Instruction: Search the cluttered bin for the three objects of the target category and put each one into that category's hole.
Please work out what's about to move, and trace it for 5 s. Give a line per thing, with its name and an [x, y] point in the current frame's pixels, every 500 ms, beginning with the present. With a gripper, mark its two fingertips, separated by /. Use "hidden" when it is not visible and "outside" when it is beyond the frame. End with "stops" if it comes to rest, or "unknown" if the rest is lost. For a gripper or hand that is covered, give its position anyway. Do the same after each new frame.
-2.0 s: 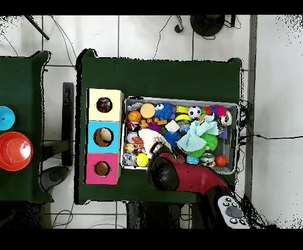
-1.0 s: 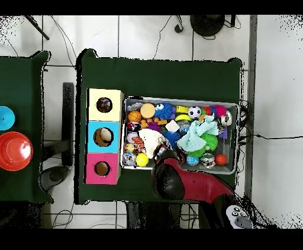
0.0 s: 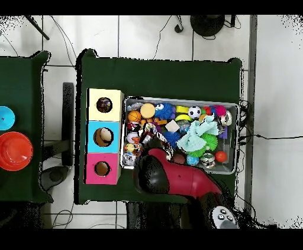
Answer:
shiny patterned object: [150, 131] [133, 123] [130, 116] [130, 111] [125, 103] [118, 97] [111, 101] [107, 103] [102, 105] stops
red plastic bowl: [13, 151] [13, 151] [4, 154] [0, 146] [0, 144] [1, 145] [7, 149] [16, 150] [19, 147] [20, 147] [22, 151]
blue plastic cup: [3, 118] [3, 118] [3, 118] [5, 113] stops
gripper: [157, 131]/[157, 131] [137, 123]/[137, 123] [134, 116]/[134, 116] [136, 112]/[136, 112] [133, 104]/[133, 104] [125, 97]/[125, 97] [118, 102]/[118, 102] [114, 107]/[114, 107] [107, 106]/[107, 106] [105, 104]/[105, 104] [107, 103]/[107, 103]

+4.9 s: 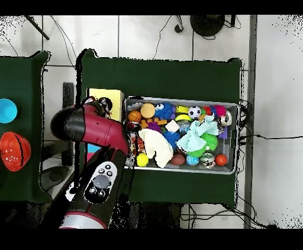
red plastic bowl: [15, 151] [51, 148] hidden hidden hidden hidden hidden hidden hidden hidden hidden
gripper: [106, 104]/[106, 104] [106, 101]/[112, 107] [106, 101]/[112, 107] [110, 104]/[110, 104] [111, 102]/[111, 102] [105, 95]/[112, 102] [105, 93]/[112, 101] [105, 94]/[111, 100] [108, 97]/[108, 97] [111, 97]/[111, 97] [111, 100]/[111, 100]

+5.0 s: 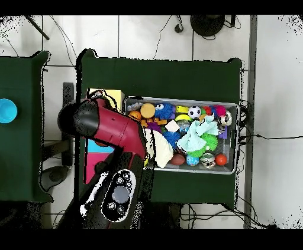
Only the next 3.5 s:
gripper: [113, 98]/[113, 98] [110, 103]/[110, 103] [106, 105]/[106, 105] [106, 105]/[106, 105] [108, 108]/[108, 108] [109, 108]/[109, 108] [113, 106]/[113, 106] [121, 103]/[121, 103]

